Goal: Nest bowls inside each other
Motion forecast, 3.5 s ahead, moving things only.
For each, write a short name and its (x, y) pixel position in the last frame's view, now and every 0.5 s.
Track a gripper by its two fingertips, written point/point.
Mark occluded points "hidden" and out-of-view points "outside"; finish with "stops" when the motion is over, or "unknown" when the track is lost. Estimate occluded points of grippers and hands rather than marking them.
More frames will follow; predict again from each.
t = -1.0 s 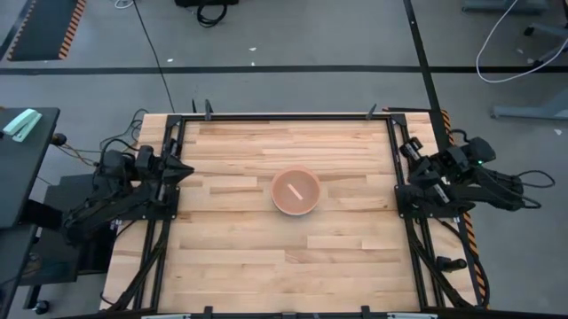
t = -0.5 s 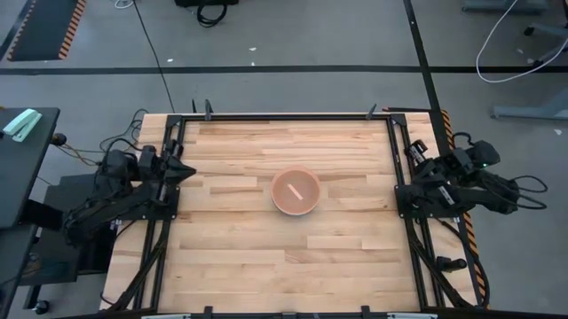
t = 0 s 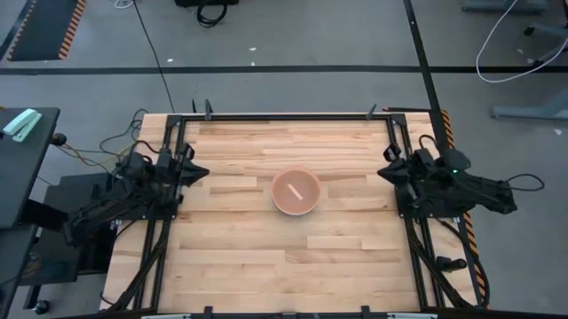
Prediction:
robot's left gripper: (208, 171)/(208, 172) (215, 168)/(215, 170) (217, 170)/(217, 171) (215, 167)/(215, 168) (217, 164)/(217, 165) (218, 165)/(218, 166) (215, 152)/(215, 153) (214, 151)/(215, 152)
robot's right gripper: (379, 173)/(378, 172) (365, 173)/(365, 172) (359, 176)/(359, 175) (358, 176)/(358, 175) (357, 177)/(357, 176) (354, 182)/(354, 181) stops

